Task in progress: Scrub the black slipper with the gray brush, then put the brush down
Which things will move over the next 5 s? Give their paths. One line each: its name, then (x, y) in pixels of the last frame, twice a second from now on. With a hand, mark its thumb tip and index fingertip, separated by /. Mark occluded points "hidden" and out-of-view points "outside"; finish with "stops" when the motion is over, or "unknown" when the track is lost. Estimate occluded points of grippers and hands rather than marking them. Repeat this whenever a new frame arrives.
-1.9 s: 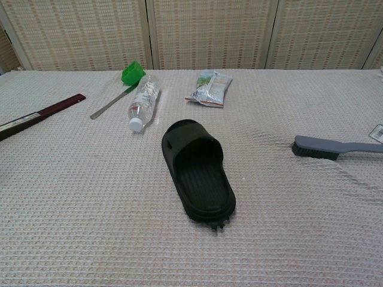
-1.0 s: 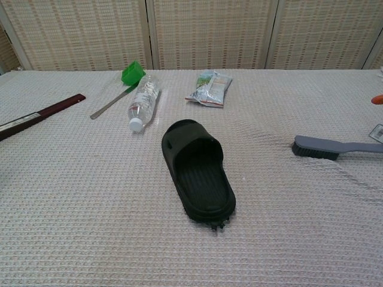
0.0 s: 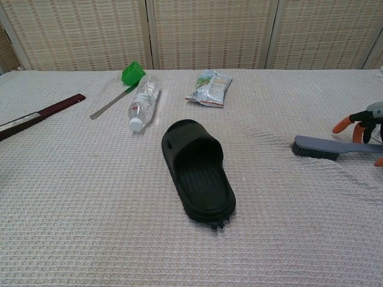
gray brush: (340, 148) (340, 149) (340, 149) (340, 149) (341, 151) (341, 146) (340, 144) (341, 127) (315, 101) (256, 108) (235, 119)
right robot hand: (375, 165)/(333, 132) (375, 169)/(335, 141) (381, 171)/(344, 145) (373, 171)/(343, 146) (367, 173)/(351, 152) (355, 164)/(354, 152) (352, 160)/(353, 152) (350, 144)/(353, 138) (321, 119)/(325, 113) (263, 124)/(266, 118) (243, 134)/(245, 128)

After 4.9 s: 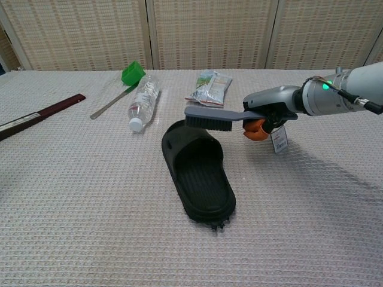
gray brush: (236, 118) (233, 122) (236, 126) (241, 127) (228, 124) (245, 123) (232, 122) (273, 121) (327, 127) (332, 148) (331, 151)
right robot hand: (244, 133)/(246, 127) (242, 138)/(243, 132) (245, 142)/(247, 136) (250, 144)/(251, 137) (236, 140)/(238, 134) (254, 139)/(255, 133) (241, 138)/(242, 132) (282, 136)/(284, 130) (338, 141)/(340, 135) (352, 158)/(343, 146) (382, 148)/(339, 111)

